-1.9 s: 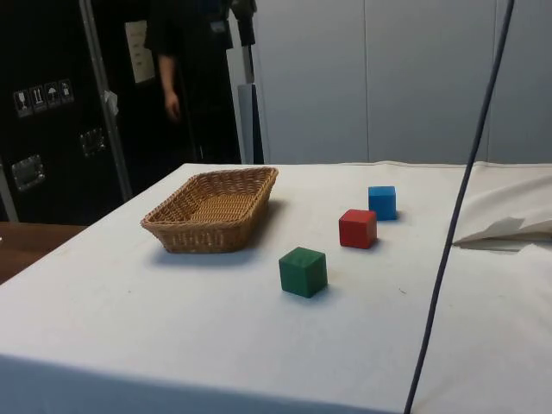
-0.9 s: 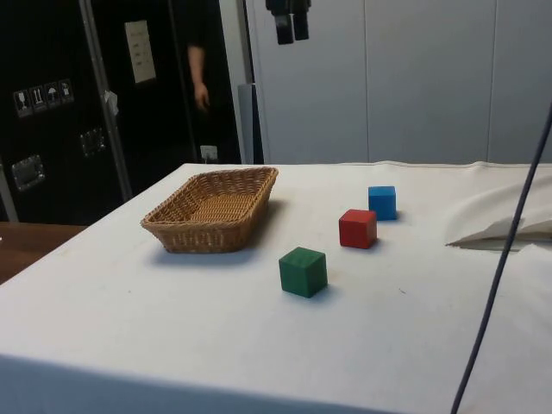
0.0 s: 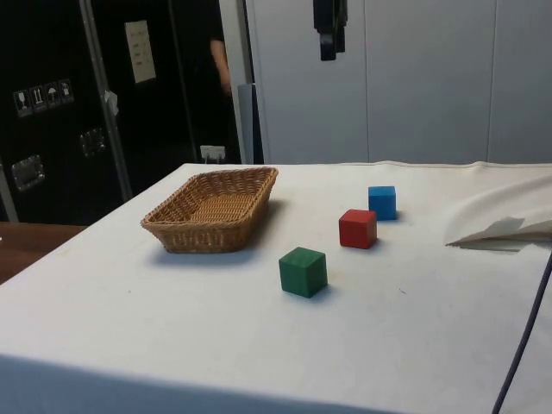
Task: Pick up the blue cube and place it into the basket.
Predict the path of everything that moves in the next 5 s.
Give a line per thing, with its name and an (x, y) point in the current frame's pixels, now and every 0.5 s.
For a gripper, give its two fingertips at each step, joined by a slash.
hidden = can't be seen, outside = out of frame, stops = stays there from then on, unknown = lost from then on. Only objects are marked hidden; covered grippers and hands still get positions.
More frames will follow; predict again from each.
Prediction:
black robot gripper: (328, 59)/(338, 51) (341, 78)/(351, 67) (354, 98)/(363, 83) (364, 114)/(372, 97) (371, 126)/(379, 109) (378, 139)/(386, 122) (376, 152)/(384, 134) (375, 165)/(383, 147) (377, 173)/(383, 154) (383, 182)/(386, 163) (386, 192)/(389, 173)

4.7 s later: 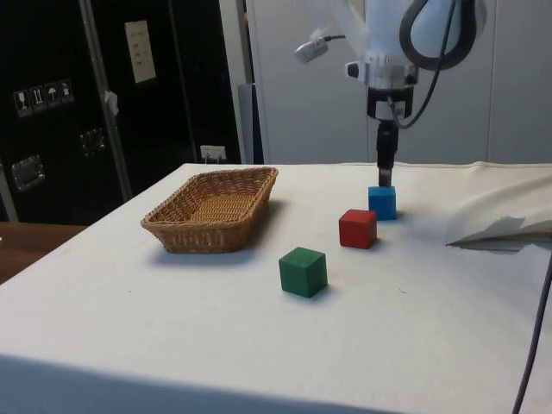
blue cube: (382, 203) (382, 203) (382, 203) (382, 203) (382, 203) (382, 201) (373, 187) (362, 160) (345, 134) (322, 115) (295, 108)
black robot gripper: (385, 186)/(388, 167) (387, 196)/(389, 177) (388, 202)/(389, 183) (385, 206)/(386, 189) (385, 213)/(385, 195) (385, 211)/(384, 197) (375, 197)/(376, 185) (363, 170)/(366, 158) (346, 143)/(349, 132) (322, 124)/(327, 114) (294, 116)/(301, 107)

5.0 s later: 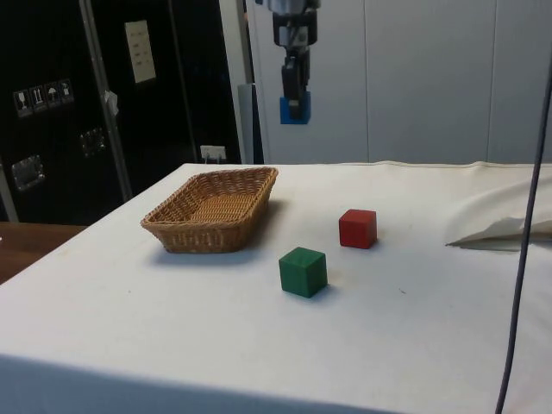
blue cube: (295, 108) (267, 111) (237, 121) (219, 136) (210, 154) (211, 166) (214, 185) (218, 196) (219, 203) stops
black robot gripper: (294, 116)/(301, 107) (265, 121)/(273, 111) (235, 130)/(243, 120) (215, 146)/(225, 135) (206, 163)/(217, 152) (208, 176)/(218, 165) (210, 194)/(221, 182) (215, 206)/(225, 194) (215, 210)/(227, 197) (210, 207)/(229, 189) (204, 185)/(222, 168)

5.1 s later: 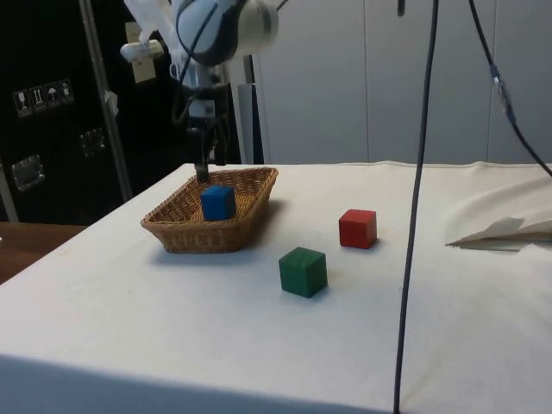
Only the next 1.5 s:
black robot gripper: (203, 181)/(221, 164) (198, 150)/(218, 135) (204, 120)/(224, 107) (219, 108)/(238, 97)

